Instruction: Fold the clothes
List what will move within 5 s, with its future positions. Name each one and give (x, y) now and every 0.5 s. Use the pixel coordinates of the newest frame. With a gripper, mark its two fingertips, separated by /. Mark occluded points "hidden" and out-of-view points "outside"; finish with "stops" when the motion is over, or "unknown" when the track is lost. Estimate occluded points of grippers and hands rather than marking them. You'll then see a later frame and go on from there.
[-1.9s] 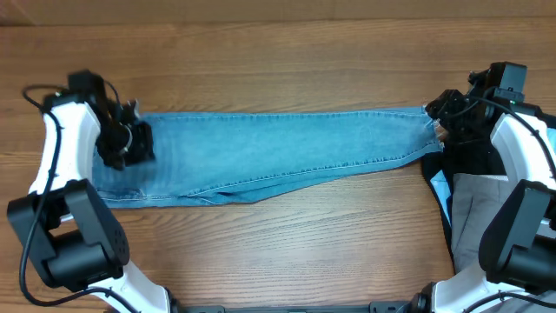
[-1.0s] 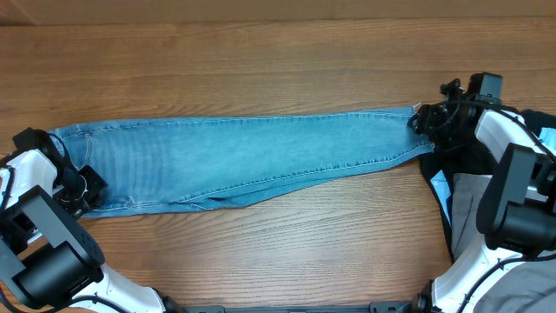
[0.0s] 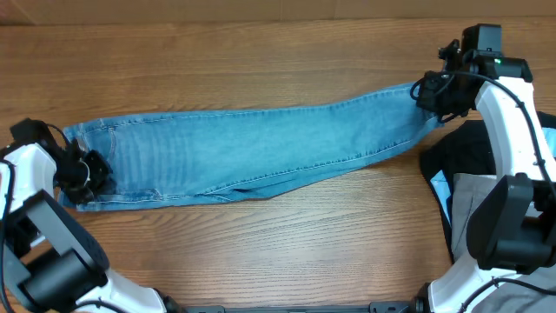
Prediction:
blue denim jeans: (228, 151) (212, 154) (195, 157) (185, 157) (184, 158) (184, 158) (184, 158) (197, 158) (183, 149) (175, 148) (213, 165)
robot's left gripper: (115, 181)/(115, 181) (99, 147)/(99, 147) (104, 152)/(104, 152) (104, 153)/(104, 152) (107, 155)/(107, 155) (89, 173)/(108, 158) (60, 201)/(74, 171) (93, 164)/(98, 158) (81, 143)/(81, 142) (166, 108)/(167, 108) (227, 159)/(229, 159)
robot's right gripper: (418, 102)/(418, 102) (309, 120)/(309, 120) (260, 131)/(260, 131) (198, 125)/(198, 125) (159, 136)/(193, 136) (289, 138)/(327, 140) (296, 146)/(334, 147) (296, 146)/(334, 147) (297, 148)/(336, 149) (355, 118)/(394, 134) (368, 115)/(406, 132)

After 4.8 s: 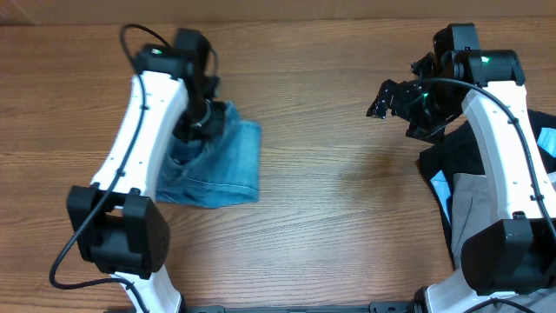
blue denim jeans: (209, 162) (217, 170) (213, 172) (211, 171) (208, 169) (223, 153) (231, 149) (236, 148) (241, 148) (248, 143) (256, 138)
robot's left gripper: (210, 139)/(212, 139) (241, 174)/(251, 172) (198, 141)/(221, 137) (177, 143)/(200, 139) (175, 144)/(199, 141) (171, 142)/(195, 140) (167, 145)/(195, 142) (178, 146)/(203, 144) (189, 160)/(218, 157) (189, 167)/(219, 163) (188, 160)/(222, 156)
robot's right gripper: (368, 115)/(406, 133) (365, 118)/(403, 134) (275, 175)/(306, 176) (242, 172)/(265, 172) (239, 156)/(240, 156) (255, 122)/(256, 122) (295, 132)/(314, 129) (268, 164)/(281, 163) (289, 131)/(289, 131) (267, 159)/(267, 159) (294, 122)/(295, 122)

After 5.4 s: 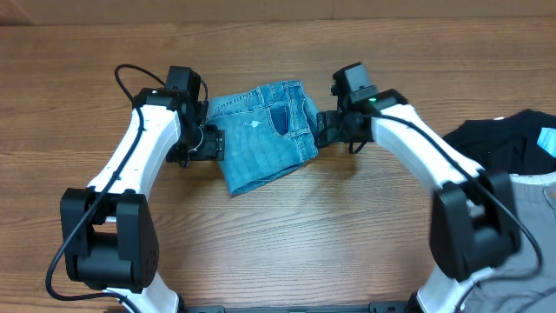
blue denim jeans: (261, 135) (264, 139) (275, 160) (289, 166) (285, 166) (281, 165) (273, 166) (274, 166) (280, 166) (252, 155) (115, 113)
robot's left gripper: (190, 158)/(221, 156) (199, 139)/(205, 140) (203, 129)/(218, 134) (227, 152)/(241, 156) (224, 155)/(239, 160) (232, 176)/(233, 176) (179, 149)/(194, 147) (228, 202)/(245, 195) (257, 191)/(272, 176) (241, 164)/(243, 162) (118, 138)/(118, 135)
robot's right gripper: (320, 133)/(350, 131) (266, 153)/(267, 153) (311, 183)/(311, 183) (297, 186)/(298, 186) (303, 189)/(305, 189) (304, 191)/(305, 192) (306, 194)/(308, 195) (300, 156)/(302, 157) (301, 166)/(301, 166) (333, 160)/(333, 160) (341, 146)/(341, 146)

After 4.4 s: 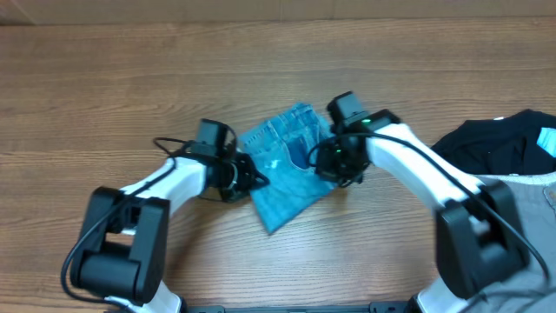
blue denim jeans: (286, 165) (117, 113) (106, 111) (96, 110) stops
robot's left gripper: (260, 183)/(263, 181) (116, 124)/(116, 121) (109, 150)/(110, 145) (113, 179)/(119, 144) (90, 168)/(145, 157) (104, 230)/(169, 235) stops
robot's right gripper: (324, 176)/(324, 176) (341, 146)/(341, 146) (342, 145)/(342, 145) (343, 146)/(343, 146) (349, 141)/(351, 142) (419, 170)/(465, 162) (410, 199)/(457, 197) (440, 194)/(491, 210) (421, 181)/(460, 194) (410, 183)/(447, 195) (410, 183)/(447, 195)

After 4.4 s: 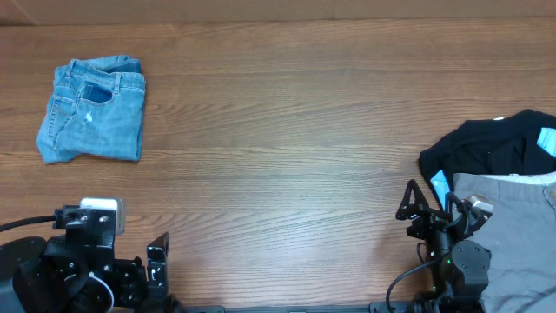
robot's left gripper: (103, 232)/(167, 236) (103, 232)/(167, 236) (103, 232)/(167, 236) (113, 197)/(178, 216) (159, 196)/(210, 217) (179, 194)/(222, 213) (186, 190)/(228, 210) stops

